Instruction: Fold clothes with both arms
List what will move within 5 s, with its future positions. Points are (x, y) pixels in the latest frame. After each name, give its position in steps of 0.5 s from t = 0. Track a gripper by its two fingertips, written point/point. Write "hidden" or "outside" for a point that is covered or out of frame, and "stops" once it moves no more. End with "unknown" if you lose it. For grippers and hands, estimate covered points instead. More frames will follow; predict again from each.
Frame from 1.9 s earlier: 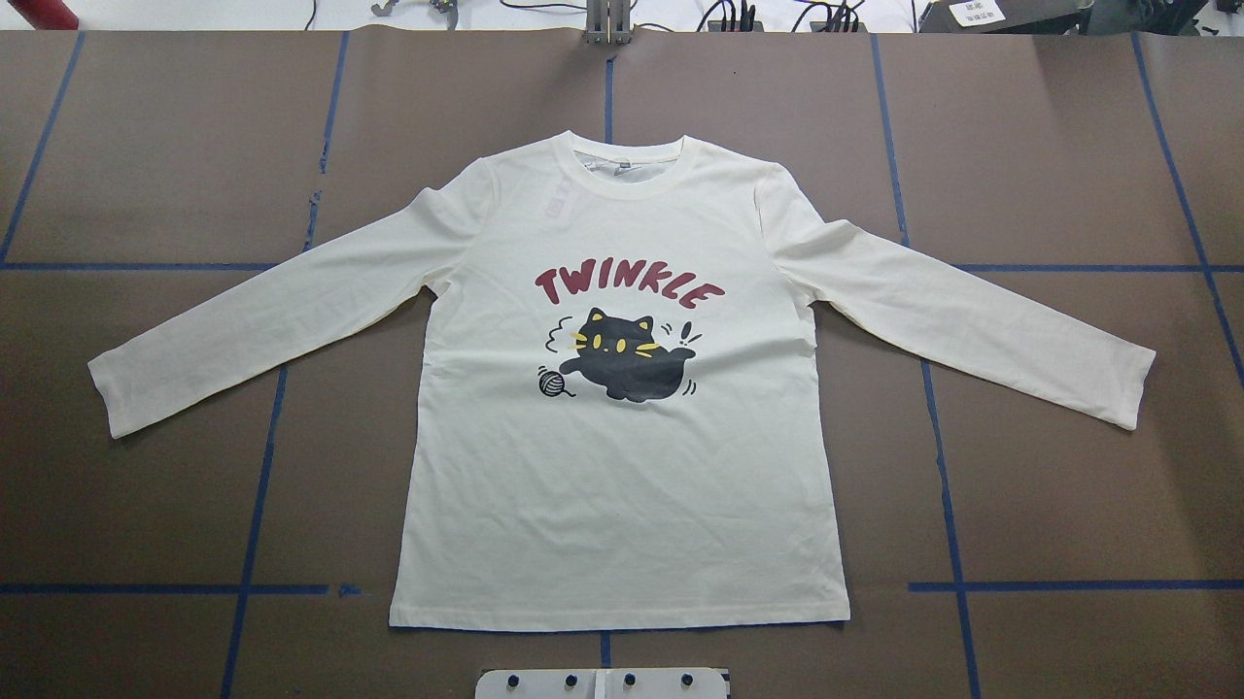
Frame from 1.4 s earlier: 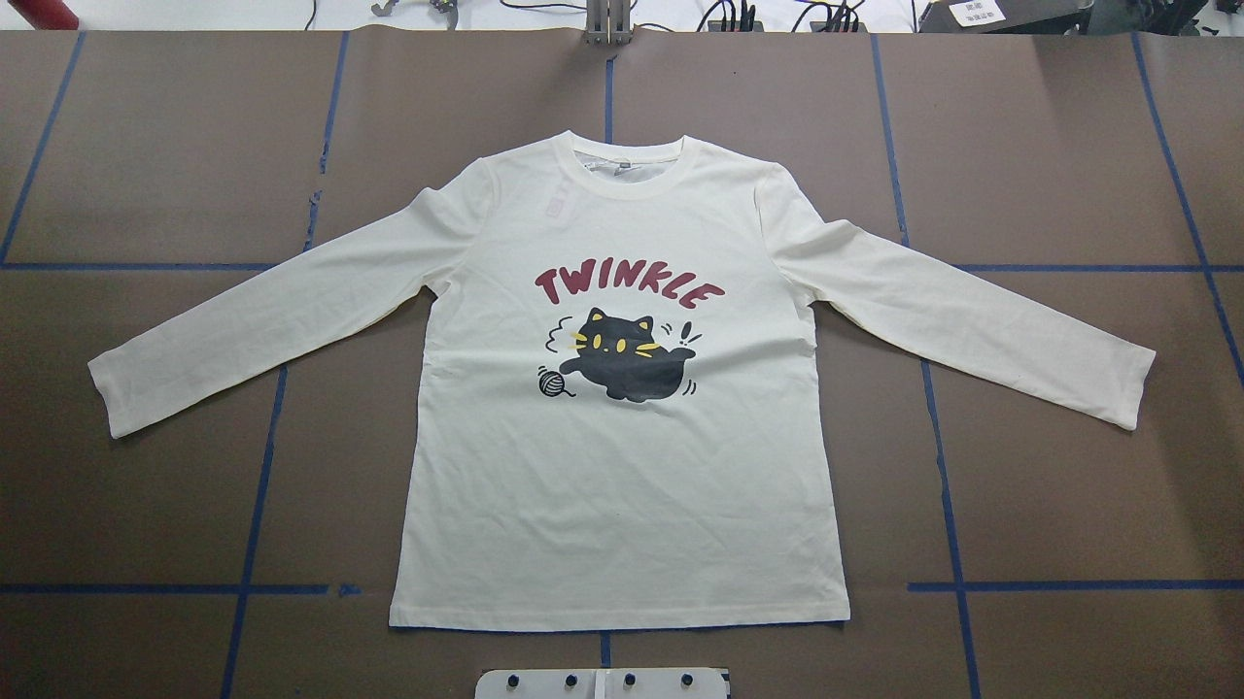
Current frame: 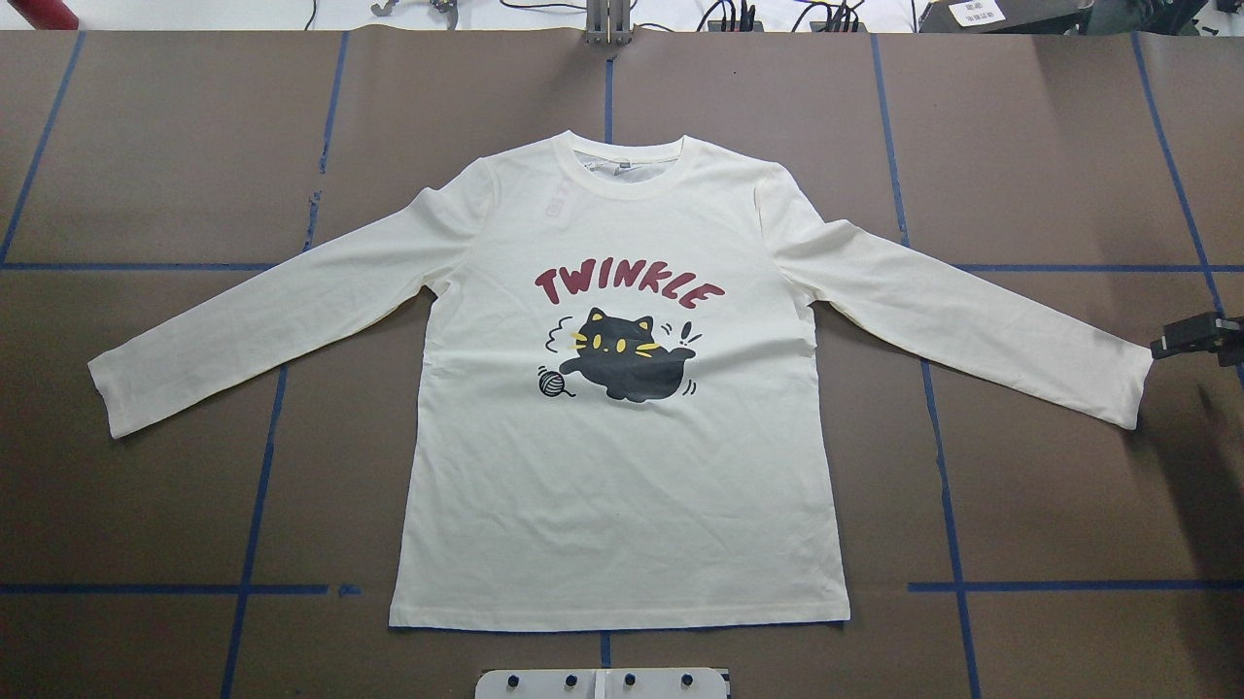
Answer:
white long-sleeved shirt: (620, 381) (620, 381) (620, 381) (620, 381) (618, 381) (605, 381) (591, 381) (579, 381) stops
robot's left gripper: outside outside outside outside outside outside outside outside outside outside/(56, 288) (62, 310)/(129, 306)
robot's right gripper: (1155, 352)/(1217, 358) (1135, 350)/(1194, 357) (1127, 356)/(1183, 363) (1131, 361)/(1163, 367) (1132, 355)/(1133, 355) (1041, 306)/(1042, 306) (764, 281)/(764, 281) (540, 296)/(540, 296) (433, 283)/(479, 300) (491, 255)/(564, 290) (645, 235)/(715, 271)

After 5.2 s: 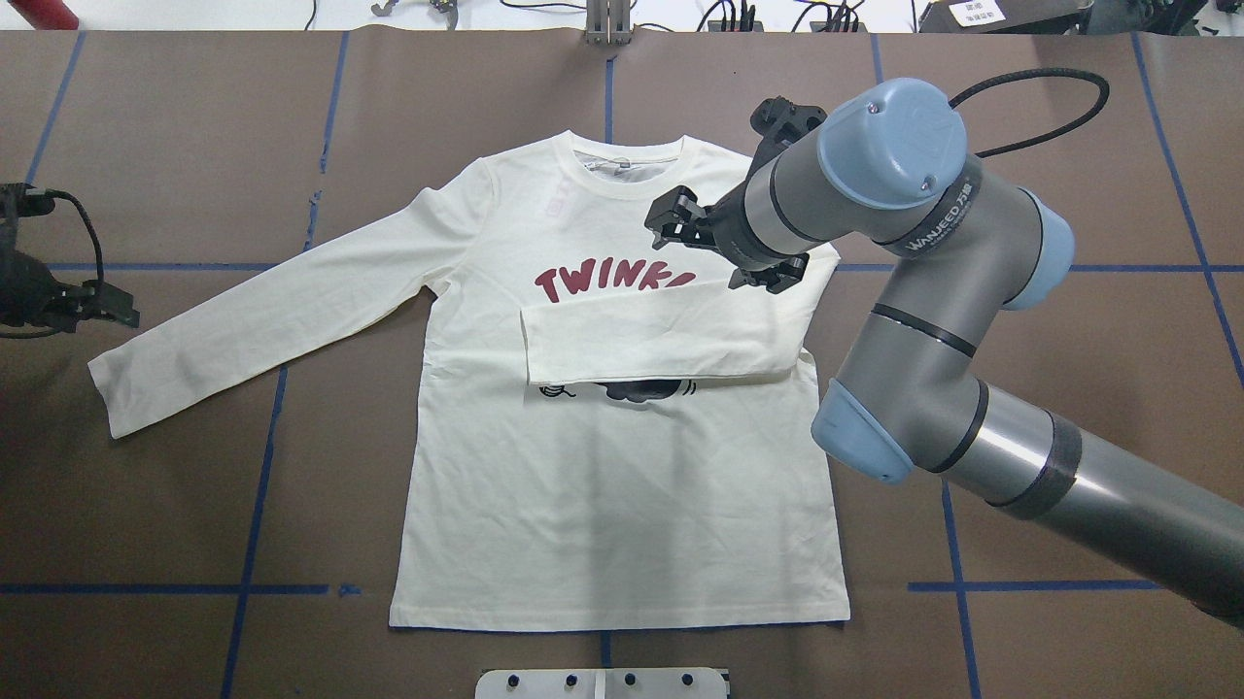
white long-sleeved shirt: (579, 381) (579, 381) (579, 382) (582, 383) (593, 384) (607, 384) (619, 386) stops
robot's left gripper: (74, 323)/(135, 319) (78, 353)/(135, 350) (99, 372)/(142, 370) (133, 372)/(134, 372) (185, 345)/(187, 344) (434, 269)/(435, 268) (696, 268)/(697, 268) (735, 315)/(758, 305) (602, 343)/(661, 315) (511, 376)/(570, 347) (500, 381)/(559, 350)
robot's right gripper: (657, 243)/(727, 279) (653, 256)/(723, 291) (651, 254)/(722, 289) (649, 250)/(721, 286) (684, 250)/(755, 287) (833, 243)/(905, 270) (954, 249)/(1030, 264) (966, 251)/(1042, 266) (868, 330)/(941, 353) (779, 497)/(845, 528) (790, 555)/(850, 584)

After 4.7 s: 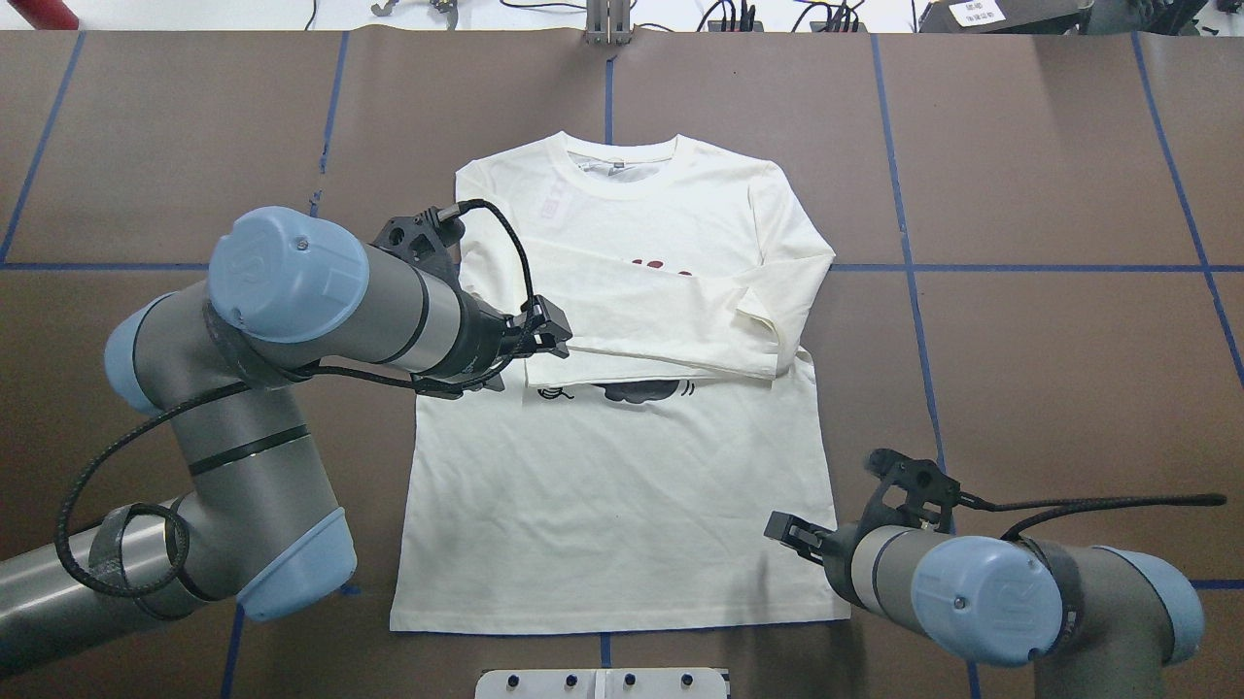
robot's left gripper: (505, 379)/(564, 348) (499, 382)/(558, 351) (498, 384)/(558, 352) (498, 385)/(557, 353) (486, 393)/(541, 356) (446, 447)/(497, 403) (409, 568)/(456, 522) (377, 612)/(425, 567) (376, 630)/(420, 588) (392, 636)/(415, 614) (396, 619)/(405, 611)
robot's right gripper: (780, 528)/(843, 558) (795, 562)/(854, 590) (806, 588)/(853, 612) (822, 609)/(836, 615) (833, 621)/(834, 621) (826, 608)/(828, 609) (825, 576)/(827, 577) stops

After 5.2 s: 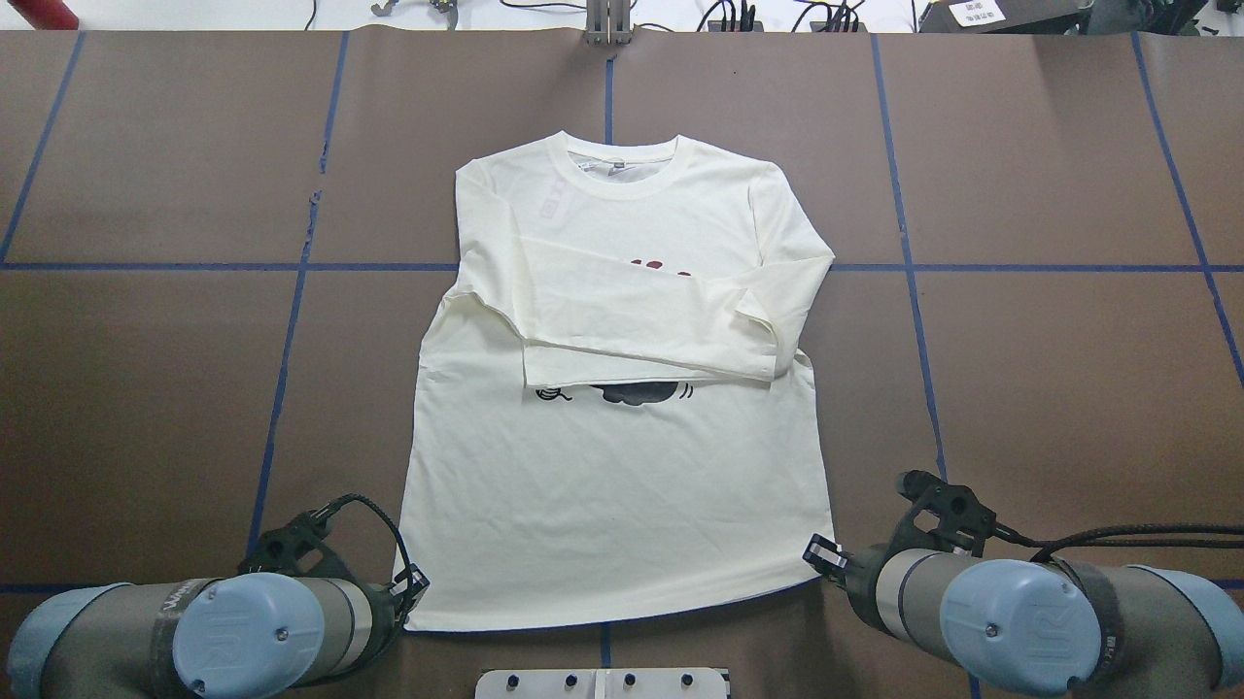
white long-sleeved shirt: (622, 388) (626, 411) (630, 434) (631, 462) (627, 471) (623, 444) (618, 416) (618, 390) (618, 370) (617, 361) (616, 355)
robot's left gripper: (401, 615)/(402, 614) (420, 624)/(421, 623) (411, 644)/(413, 643) outside outside outside (373, 575)/(375, 573) (390, 421)/(392, 420) (407, 325)/(408, 324) (414, 290)/(415, 289) (418, 278)/(420, 276)
robot's right gripper: (829, 569)/(831, 570) (840, 590)/(842, 591) (882, 625)/(883, 626) (896, 645)/(898, 646) (897, 663)/(899, 665) (901, 653)/(903, 654) (874, 518)/(875, 519) (848, 397)/(849, 398) (816, 302)/(817, 302) (802, 280)/(803, 280) (800, 271)/(802, 271)

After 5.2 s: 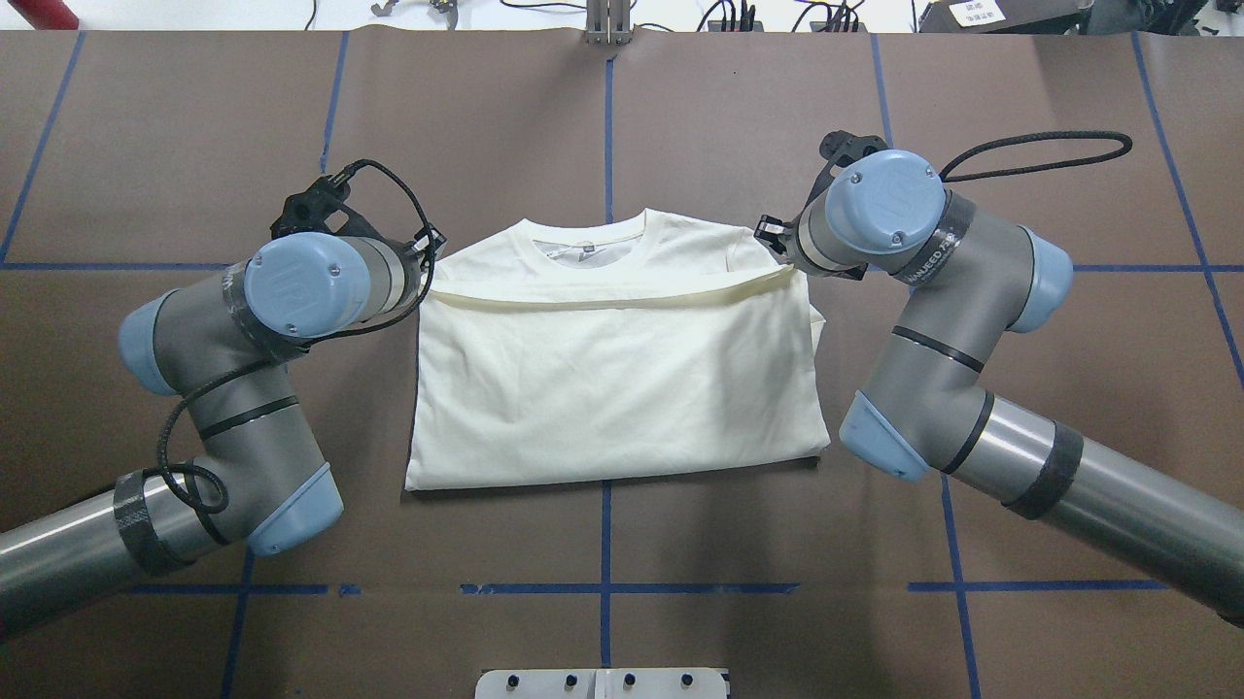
white long-sleeved shirt: (616, 355) (616, 355) (616, 355) (616, 355) (616, 355) (616, 356) (627, 386) (671, 483) (688, 519) (696, 536) (696, 536)
robot's left gripper: (416, 273)/(424, 266) (411, 266)/(430, 249) (414, 275)/(432, 258) (415, 280)/(435, 262) (414, 282)/(434, 263) (414, 282)/(435, 264) (420, 280)/(441, 261) (441, 278)/(461, 260) (448, 289)/(470, 270) (457, 388)/(484, 365) (451, 529)/(482, 499)
robot's right gripper: (792, 259)/(795, 260) (780, 254)/(808, 267) (795, 337)/(834, 365) (788, 400)/(825, 431) (791, 422)/(828, 452) (797, 432)/(820, 451) (803, 484)/(805, 485) outside outside (808, 646)/(876, 692) (819, 435)/(888, 489)

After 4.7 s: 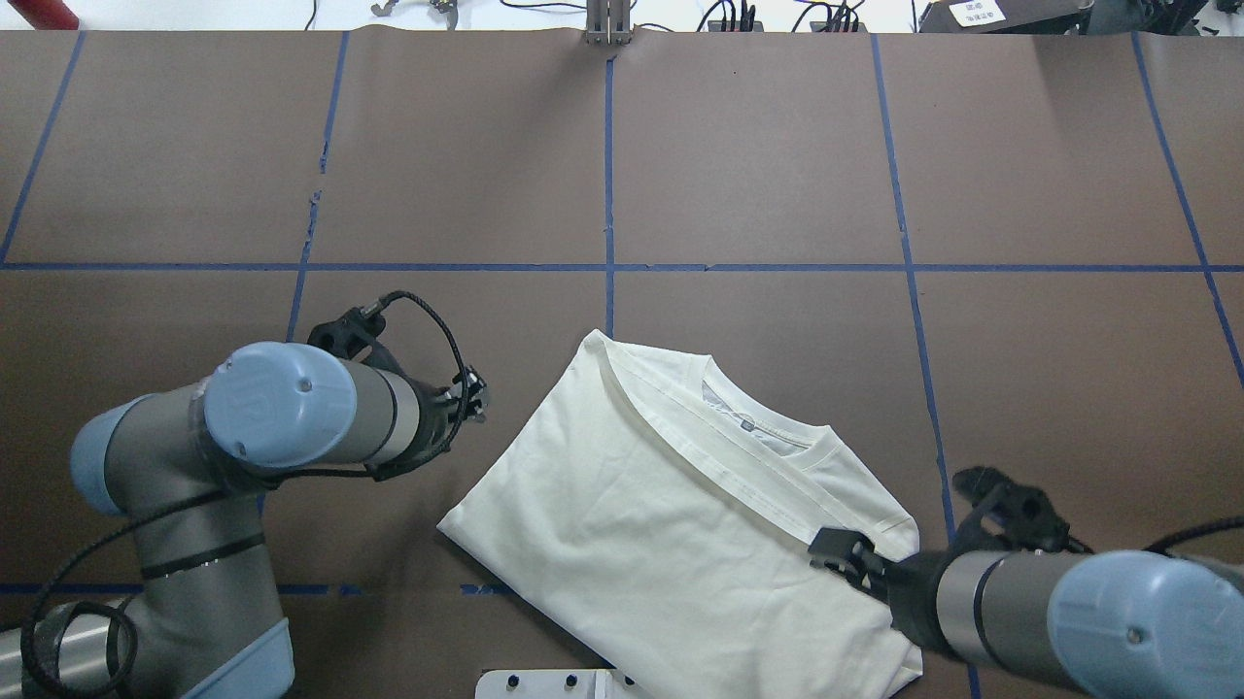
white long-sleeved shirt: (696, 536) (696, 536) (696, 536) (693, 533) (670, 496) (632, 427) (614, 385) stops
robot's left gripper: (451, 438)/(479, 413) (453, 552)/(484, 522) (450, 551)/(479, 524) (455, 525)/(464, 517) (432, 408)/(433, 407) (467, 244)/(467, 243) (501, 189)/(503, 186) (474, 235)/(500, 203) (469, 254)/(495, 222) (469, 265)/(495, 234) (470, 266)/(497, 234)
robot's right gripper: (816, 566)/(888, 620) (817, 413)/(886, 464) (815, 404)/(884, 451) (816, 404)/(884, 451) (814, 403)/(883, 450) (802, 402)/(870, 448) (765, 411)/(834, 456) (712, 423)/(783, 456) (675, 469)/(754, 470) (684, 493)/(758, 475) (700, 499)/(771, 480)

